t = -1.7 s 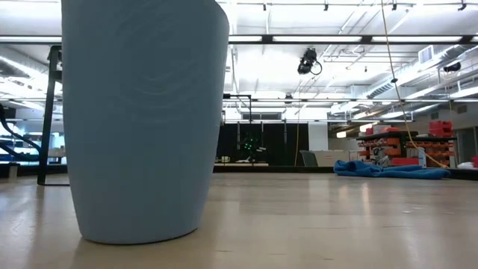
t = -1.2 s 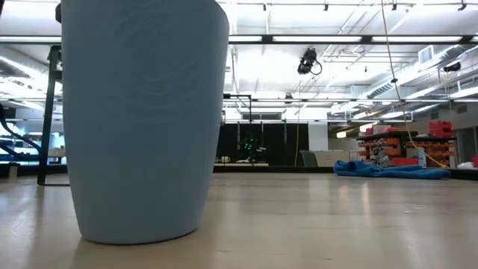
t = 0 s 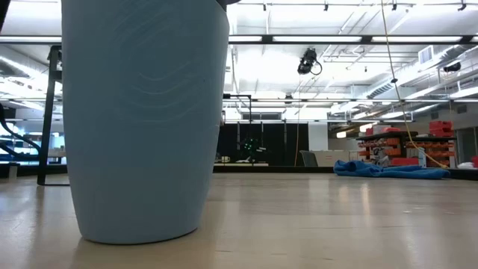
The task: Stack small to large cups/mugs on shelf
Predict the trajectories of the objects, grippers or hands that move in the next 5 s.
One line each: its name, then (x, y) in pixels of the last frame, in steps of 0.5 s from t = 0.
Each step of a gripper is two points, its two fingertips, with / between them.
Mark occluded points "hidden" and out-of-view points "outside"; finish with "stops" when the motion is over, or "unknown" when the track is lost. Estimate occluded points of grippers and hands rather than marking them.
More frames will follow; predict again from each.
left gripper: (153, 112)/(183, 112) (159, 97)/(174, 97) outside outside outside outside outside outside outside outside outside

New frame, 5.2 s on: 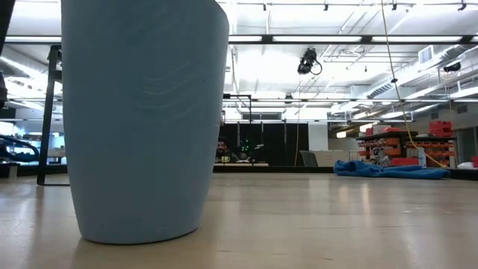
left gripper: outside outside outside outside outside outside outside (127, 56)/(194, 56) (127, 65)/(194, 65) stops

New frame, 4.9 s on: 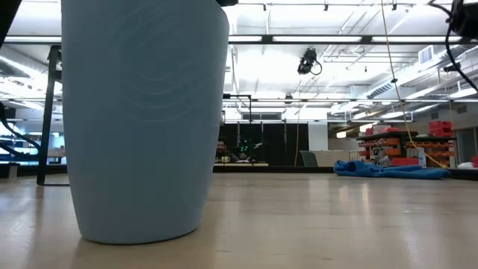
left gripper: (127, 67)/(194, 67) (129, 73)/(196, 73) (131, 78)/(198, 78) (131, 78)/(192, 78) (131, 75)/(183, 75) (140, 80)/(174, 80) (149, 86)/(164, 86) (151, 89)/(164, 89) (157, 90)/(170, 90) (161, 88)/(175, 88) outside

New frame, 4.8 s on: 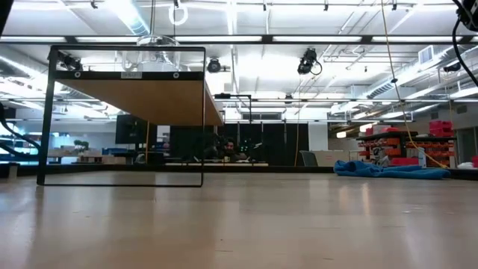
blue-grey plastic cup: hidden hidden hidden (193, 19) (194, 32) (195, 46) (196, 60) (176, 59) (157, 59) (161, 62) (171, 68)
left gripper: outside outside outside (179, 16)/(187, 13) (180, 31)/(187, 28) (180, 45)/(187, 43) (180, 60)/(187, 58) (164, 60)/(171, 60) (151, 61)/(158, 61) (155, 62)/(162, 62) (161, 66)/(169, 67)

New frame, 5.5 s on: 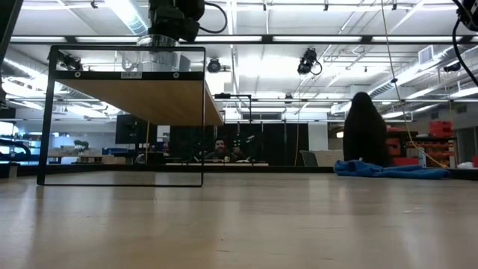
left gripper: (162, 67)/(170, 68) (163, 67)/(172, 68) (163, 67)/(173, 69) (160, 66)/(174, 68) (156, 65)/(175, 66) (151, 58)/(173, 60) outside outside outside outside outside

